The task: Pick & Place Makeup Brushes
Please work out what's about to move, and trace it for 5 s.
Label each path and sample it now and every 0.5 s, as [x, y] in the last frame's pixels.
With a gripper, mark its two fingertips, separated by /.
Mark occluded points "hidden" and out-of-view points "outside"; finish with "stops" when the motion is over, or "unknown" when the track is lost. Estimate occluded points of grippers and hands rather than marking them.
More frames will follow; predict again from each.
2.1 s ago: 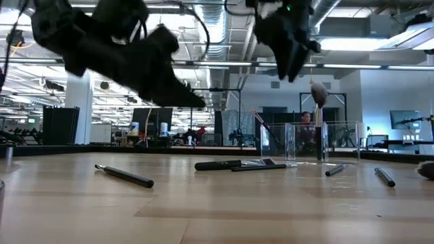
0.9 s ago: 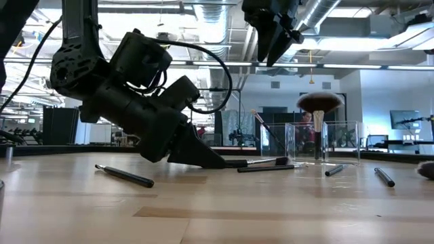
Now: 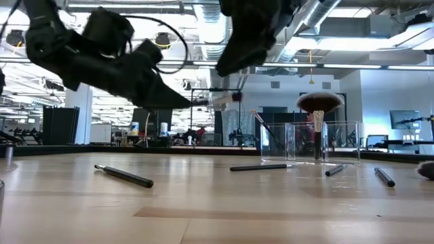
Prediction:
black brush with long silver ferrule: [201, 102] [192, 81] [190, 78] [190, 78] [230, 81] [270, 84] [311, 87] [319, 91] [314, 127] [313, 135] [312, 136]
robot's left gripper: [190, 106]/[190, 106] [181, 86]/[181, 85] [180, 81]/[180, 80] [181, 82]/[180, 80] [182, 87]/[182, 83] [182, 87]/[182, 84] [180, 90]/[180, 86] [180, 90]/[180, 86] [180, 90]/[180, 86] [178, 83]/[173, 77] [135, 123]/[114, 117]
robot's right gripper: [217, 70]/[219, 74] [207, 67]/[209, 69] [214, 80]/[216, 80] [213, 79]/[213, 79] [235, 78]/[235, 78] [307, 48]/[306, 48] [321, 81]/[321, 81] [331, 84]/[330, 84] [329, 106]/[328, 107] [328, 113]/[324, 113] [282, 69]/[280, 71]

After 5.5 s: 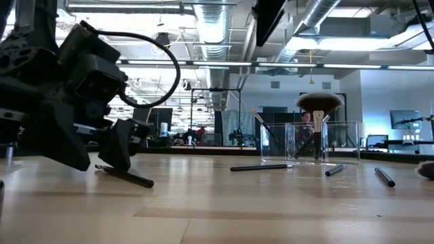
black brush with short silver tip: [124, 176] [124, 176] [146, 171] [169, 156] [177, 153] [180, 146] [184, 138] [186, 112] [183, 100] stops
robot's left gripper: [124, 170]/[87, 168] [114, 185]/[90, 187] [120, 174]/[118, 174] [154, 154]/[153, 154] [161, 148]/[160, 148] [167, 139]/[166, 139] [179, 93]/[174, 93] [155, 86]/[150, 82] [155, 82]/[153, 76] [169, 88]/[169, 81] [179, 79]/[179, 75]
robot's right gripper: [261, 40]/[260, 46] [223, 8]/[223, 15] [194, 96]/[200, 100] [172, 138]/[183, 143] [160, 160]/[168, 162] [171, 162]/[171, 162] [171, 159]/[171, 159] [176, 136]/[176, 136] [167, 109]/[167, 109] stops

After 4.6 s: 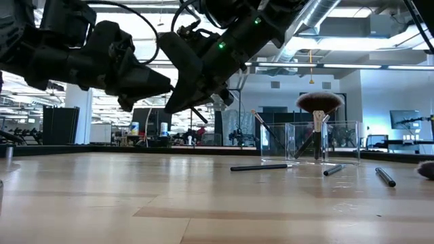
black brush with short silver tip: [182, 98] [183, 100] [183, 102] [184, 104] [225, 76] [288, 70] [319, 88] [331, 116] [337, 134] [334, 136] [332, 138]
robot's left gripper: [171, 89]/[171, 83] [179, 77]/[179, 76] [179, 78]/[179, 78] [179, 79]/[179, 79] [178, 72]/[179, 67] [166, 51]/[168, 46] [167, 55]/[169, 50] [167, 55]/[169, 50] [167, 58]/[169, 53] [179, 74]/[177, 67] [241, 108]/[243, 103]
robot's right gripper: [167, 111]/[167, 111] [167, 111]/[167, 111] [167, 97]/[173, 99] [177, 104]/[178, 105] [207, 82]/[207, 82] [300, 42]/[301, 42] [313, 84]/[313, 84] [326, 111]/[326, 111] [319, 117]/[325, 117] [288, 54]/[293, 59] [281, 45]/[286, 50]

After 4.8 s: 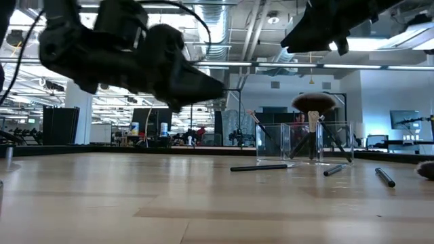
thin black makeup brush: [264, 167] [264, 167] [265, 167] [264, 167] [262, 167] [264, 166] [271, 166] [267, 167] [245, 153] [234, 144] [234, 143]
robot's left gripper: [222, 93]/[222, 87] [257, 137]/[260, 134] [253, 159]/[257, 161] [256, 155]/[260, 156] [253, 157]/[257, 159] [257, 154]/[262, 155] [251, 162]/[255, 165] [248, 175]/[248, 175] [215, 138]/[215, 138] stops
robot's right gripper: [281, 45]/[286, 50] [281, 44]/[286, 49] [281, 44]/[285, 49] [281, 44]/[286, 49] [281, 44]/[286, 49] [281, 44]/[286, 49] [281, 44]/[286, 49] [280, 43]/[283, 49] [255, 111]/[257, 114] [250, 149]/[250, 148] [253, 155]/[253, 153]

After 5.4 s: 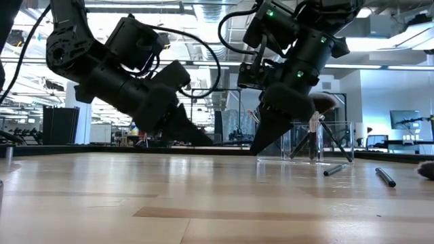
thin black makeup brush: [233, 143] [229, 146] [229, 146] [236, 122] [269, 85] [291, 89] [289, 111] [281, 126] [277, 136] stops
robot's left gripper: [210, 144]/[210, 144] [209, 146]/[209, 146] [210, 144]/[210, 144] [209, 87]/[210, 85] [171, 70]/[171, 67] [164, 85]/[165, 82] stops
robot's right gripper: [251, 154]/[251, 153] [251, 154]/[251, 154] [251, 154]/[251, 153] [260, 134]/[260, 134] [296, 76]/[296, 76] [317, 79]/[317, 79] [303, 98]/[303, 98] [296, 110]/[294, 109] [296, 92]/[292, 90] [324, 41]/[323, 46] outside

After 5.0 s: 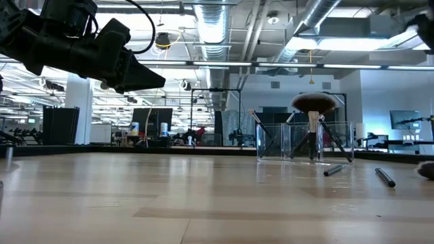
black brush with short silver tip: [332, 138] [332, 138] [332, 138] [332, 138] [332, 138] [332, 138] [334, 138] [340, 138] stops
clear acrylic brush holder: [304, 143] [304, 143] [304, 143] [304, 143] [304, 143] [304, 143] [306, 143] [312, 143] stops
thick black-handled makeup brush: hidden hidden hidden hidden hidden hidden [337, 97] [342, 126] [340, 133] stops
robot's left gripper: [164, 84]/[165, 82] [166, 77]/[168, 74] [167, 77]/[168, 74] [167, 77]/[168, 74] [167, 77]/[168, 74] [167, 77]/[168, 74] [166, 81]/[168, 78] stops
robot's right gripper: outside outside outside outside outside [327, 66]/[327, 66] [324, 77]/[324, 77] [326, 102]/[328, 101] [320, 83]/[330, 89] outside outside

